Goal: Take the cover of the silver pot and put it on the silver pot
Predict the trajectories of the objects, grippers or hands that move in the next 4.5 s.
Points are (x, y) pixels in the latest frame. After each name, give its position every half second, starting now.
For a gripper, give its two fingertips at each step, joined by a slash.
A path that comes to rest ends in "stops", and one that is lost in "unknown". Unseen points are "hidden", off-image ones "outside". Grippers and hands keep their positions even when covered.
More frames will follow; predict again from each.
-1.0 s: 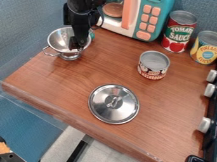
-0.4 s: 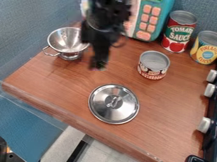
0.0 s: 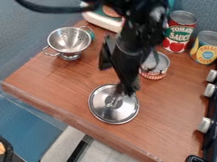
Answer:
round silver pot lid: (114, 104) (114, 104) (114, 103) (110, 95) (107, 70) (89, 42) (69, 29) (63, 37) (66, 38) (66, 38)
black robot gripper: (101, 69)/(124, 93) (100, 83)/(122, 101) (101, 89)/(118, 102) (104, 92)/(110, 96) (101, 68)/(106, 72) (84, 42)/(87, 45) (64, 29)/(68, 32) (59, 36)/(63, 39) (60, 39)/(67, 41) (58, 39)/(74, 45)

